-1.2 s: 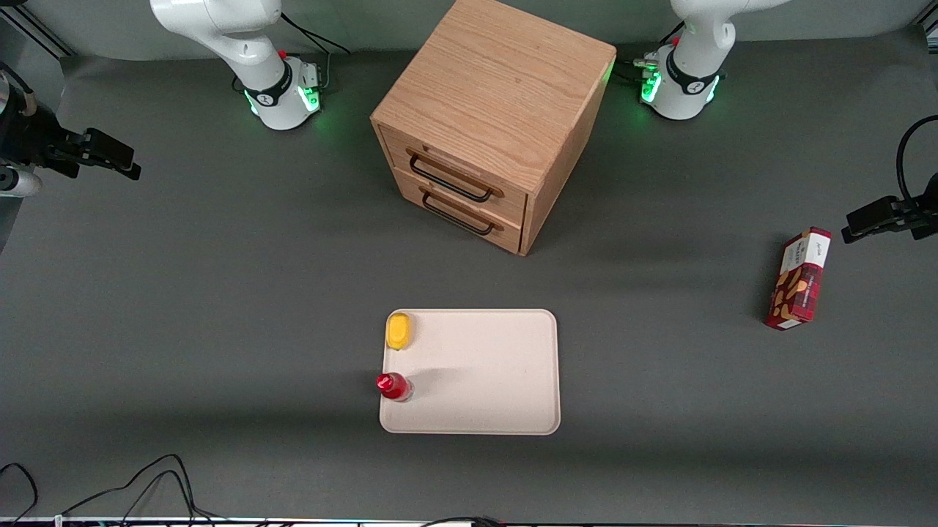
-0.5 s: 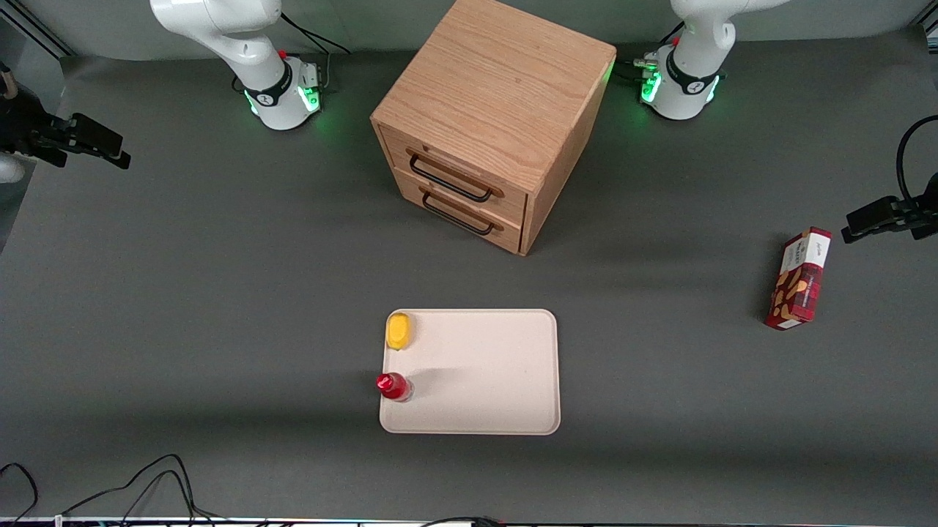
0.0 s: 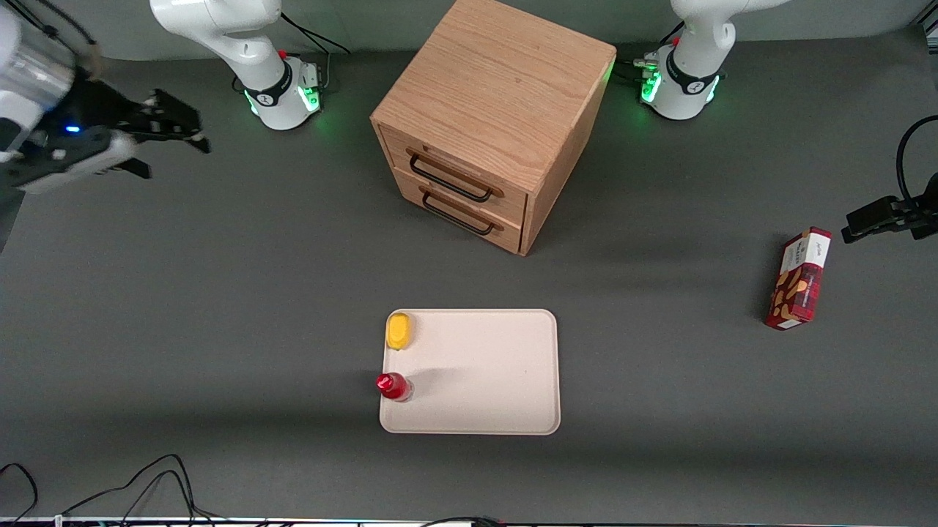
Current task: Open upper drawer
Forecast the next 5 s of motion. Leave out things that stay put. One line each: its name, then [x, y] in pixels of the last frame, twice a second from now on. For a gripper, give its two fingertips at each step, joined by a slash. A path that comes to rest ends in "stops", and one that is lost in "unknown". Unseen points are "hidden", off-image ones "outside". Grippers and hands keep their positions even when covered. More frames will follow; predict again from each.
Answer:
upper wooden drawer with black handle: [485, 119] [485, 119] [485, 119] [485, 119] [485, 119] [484, 121] [473, 141] [453, 173] [440, 195] [428, 213] [419, 227]
gripper: [152, 173]/[206, 149] [288, 194]/[316, 147] [382, 220]/[402, 176] [416, 217]/[435, 175] [430, 217]/[450, 178] [431, 219]/[451, 181] [414, 248]/[437, 210] [396, 278]/[422, 241] [379, 298]/[405, 263] [362, 319]/[390, 285] [345, 329]/[374, 294]

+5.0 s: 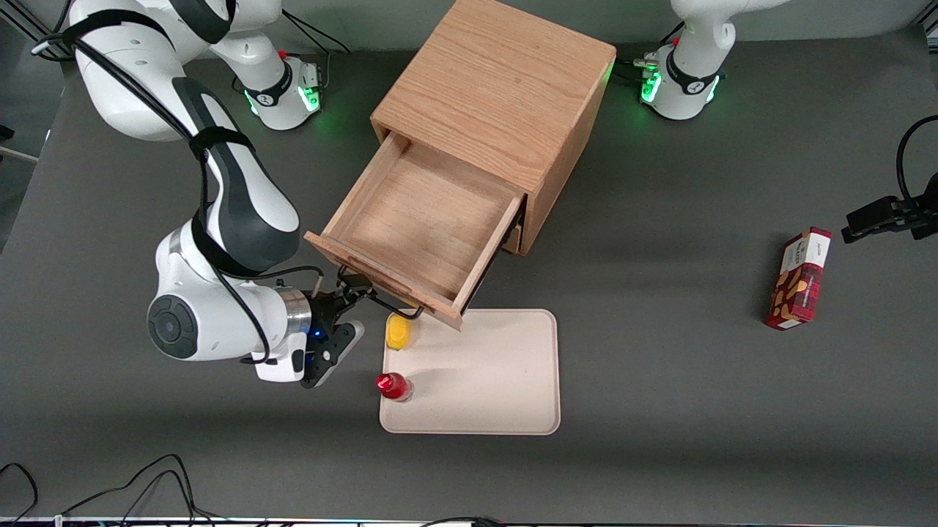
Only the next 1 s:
gripper: [345, 329]/[374, 294] [284, 324]/[321, 283] [97, 210]/[152, 175]

